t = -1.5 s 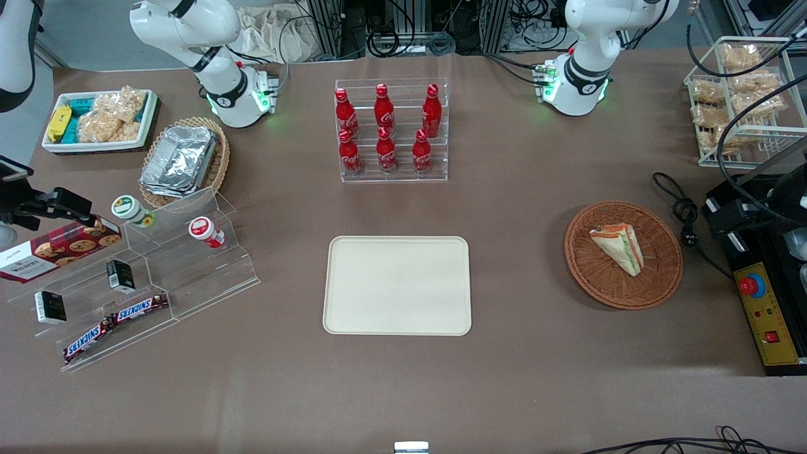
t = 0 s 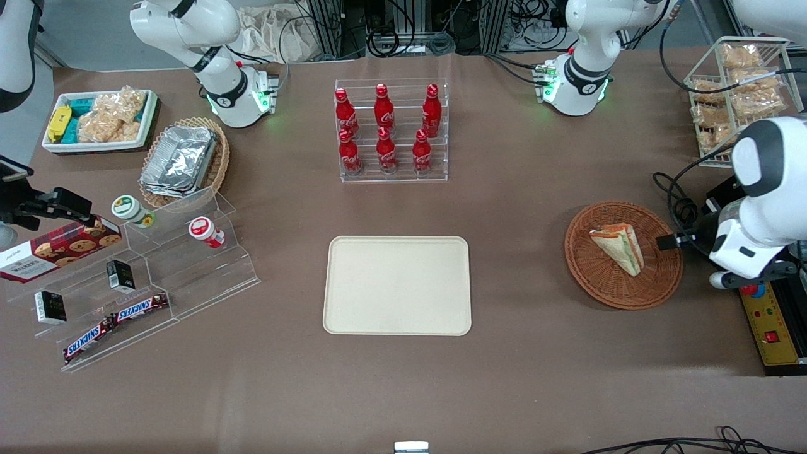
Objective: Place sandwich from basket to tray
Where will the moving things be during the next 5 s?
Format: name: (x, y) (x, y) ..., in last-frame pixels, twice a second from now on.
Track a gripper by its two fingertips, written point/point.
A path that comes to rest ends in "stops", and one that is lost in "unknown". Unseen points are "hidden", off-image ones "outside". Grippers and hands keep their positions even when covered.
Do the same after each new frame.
triangular sandwich: (619, 246) (619, 246) (619, 246) (619, 246) (618, 243) (641, 242) (547, 248) hidden hidden (450, 288) (450, 288)
gripper: (662, 250)/(701, 242) (638, 260)/(668, 244) (627, 258)/(653, 241) (618, 259)/(642, 242) (620, 253)/(630, 246) (641, 250)/(650, 246) (550, 252)/(558, 252) (469, 267)/(476, 268) (449, 284)/(455, 285) (444, 289)/(458, 290) (442, 288)/(477, 288)

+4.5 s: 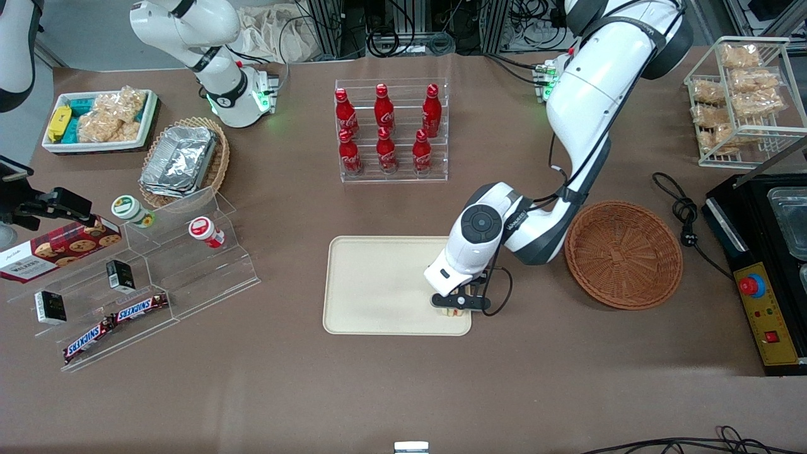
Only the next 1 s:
gripper: (444, 289)/(458, 290) (442, 288)/(477, 288) (512, 279)/(557, 274)

